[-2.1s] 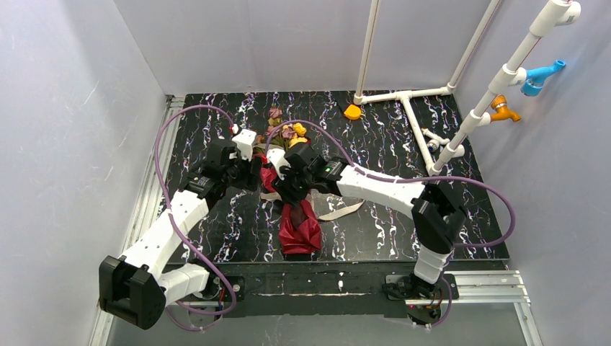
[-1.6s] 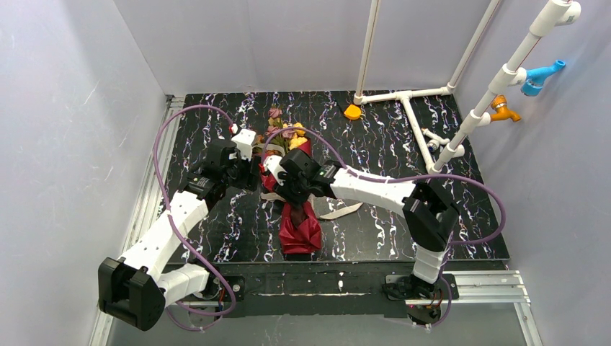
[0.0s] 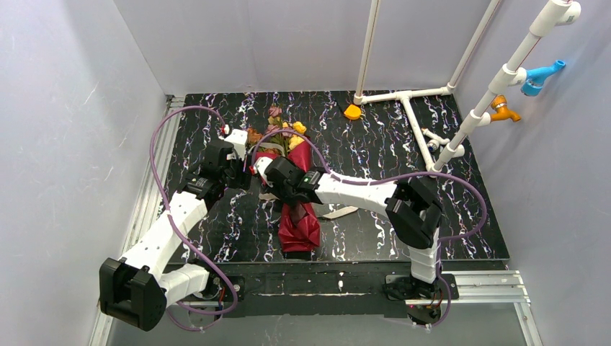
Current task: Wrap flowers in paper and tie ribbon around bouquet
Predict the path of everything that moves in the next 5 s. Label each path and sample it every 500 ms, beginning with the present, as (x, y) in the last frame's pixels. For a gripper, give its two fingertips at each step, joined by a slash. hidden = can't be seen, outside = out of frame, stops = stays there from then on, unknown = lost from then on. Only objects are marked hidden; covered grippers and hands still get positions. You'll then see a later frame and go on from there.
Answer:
left gripper: (244, 190)/(249, 186) (244, 190)/(249, 186) (258, 196)/(266, 190) (264, 206)/(273, 197) (272, 204)/(279, 196) (279, 201)/(283, 194) (281, 201)/(284, 194) (280, 208)/(285, 200) (285, 208)/(289, 200) (288, 205)/(291, 197) (291, 201)/(293, 195)
right gripper: (282, 202)/(273, 193) (281, 202)/(273, 194) (288, 200)/(282, 194) (288, 201)/(283, 195) (291, 200)/(286, 194) (293, 199)/(288, 194) (292, 199)/(287, 193) (292, 199)/(287, 193) (294, 199)/(289, 193) stops

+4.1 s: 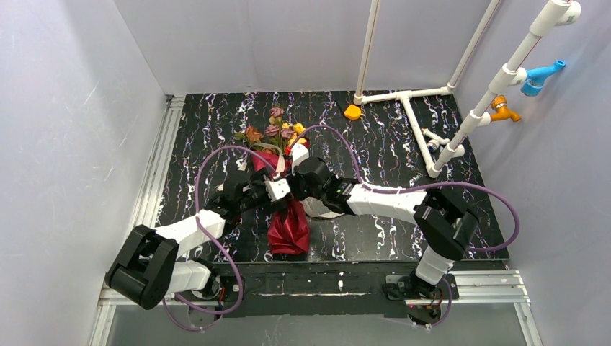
flower bouquet in red paper: (284, 184) (285, 183) (285, 183) (283, 184) (283, 187) (289, 183) (297, 175) (298, 171) (295, 171) (290, 174) (285, 176)
cream ribbon: (296, 190) (297, 190) (298, 190) (297, 192) (298, 194) (296, 190) (300, 182) (303, 178) (300, 177) (296, 179) (293, 180)
left gripper: (285, 207)/(289, 200) (288, 204)/(291, 197) (291, 201)/(293, 194) (285, 203)/(289, 197) (285, 201)/(289, 197) (292, 185)/(297, 182) (302, 172)/(308, 170) (302, 172)/(308, 170) (298, 174)/(304, 172) (296, 178)/(301, 175) (293, 181)/(298, 179)
right gripper: (294, 199)/(289, 193) (295, 197)/(291, 192) (297, 196)/(292, 190) (297, 195)/(292, 189) (300, 195)/(295, 188) (321, 196)/(314, 185) (328, 198)/(321, 187) (322, 208)/(316, 198) (319, 211)/(314, 202) (316, 205)/(311, 196) (312, 200)/(307, 190)

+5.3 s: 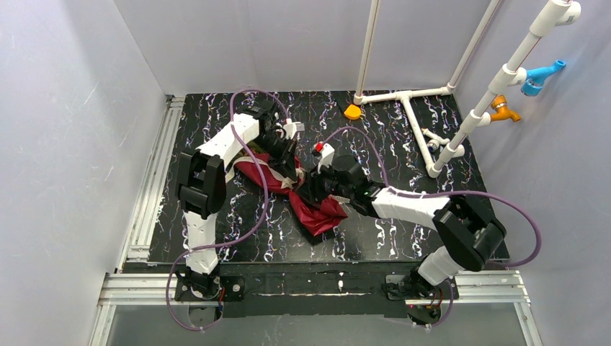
left gripper: (292, 181)/(297, 178) (290, 181)/(295, 178) (289, 181)/(294, 178) (289, 181)/(294, 178) (289, 181)/(294, 178) (287, 183)/(293, 180) (282, 182)/(291, 180) (275, 187)/(286, 182) (269, 198)/(280, 188) stops
right gripper: (305, 198)/(300, 189) (301, 191)/(296, 185) (298, 188)/(294, 183) (297, 188)/(294, 183) (296, 188)/(293, 184) stops

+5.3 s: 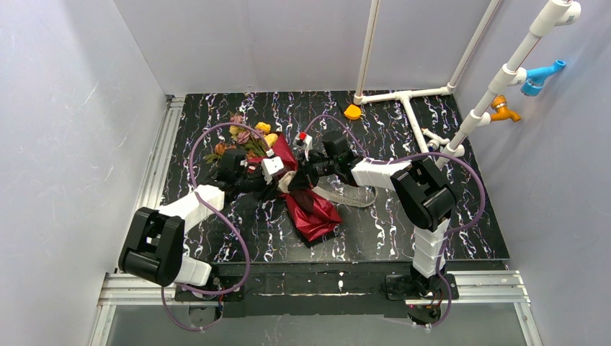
left gripper: (271, 197)/(280, 187) (273, 192)/(279, 186) (270, 193)/(275, 187) (267, 193)/(272, 188) (263, 193)/(267, 188) (258, 196)/(263, 192) (257, 198)/(262, 194) (254, 208)/(263, 199) (240, 205)/(251, 193) (232, 202)/(239, 185) (231, 206)/(233, 185)
right gripper: (292, 189)/(288, 185) (293, 189)/(289, 185) (293, 191)/(289, 187) (296, 191)/(292, 188) (308, 188)/(305, 184) (322, 181)/(317, 177) (331, 184)/(326, 179) (334, 197)/(327, 189) (340, 172)/(326, 169) (351, 158)/(333, 158) (365, 172)/(346, 169)

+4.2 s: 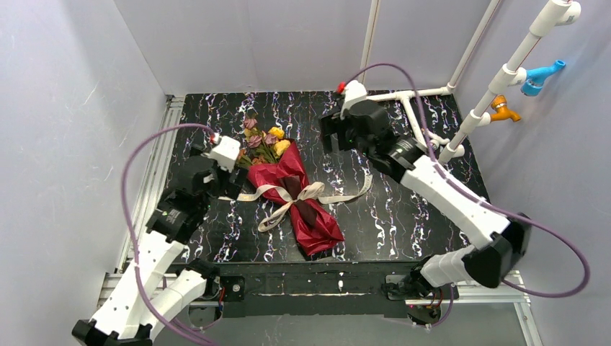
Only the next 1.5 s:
left gripper: (232, 199)/(242, 185) (231, 204)/(236, 185) (231, 209)/(231, 185) (230, 213)/(226, 185)
right gripper: (344, 150)/(326, 152) (357, 164)/(339, 163) (371, 177)/(352, 174) (385, 191)/(365, 185)

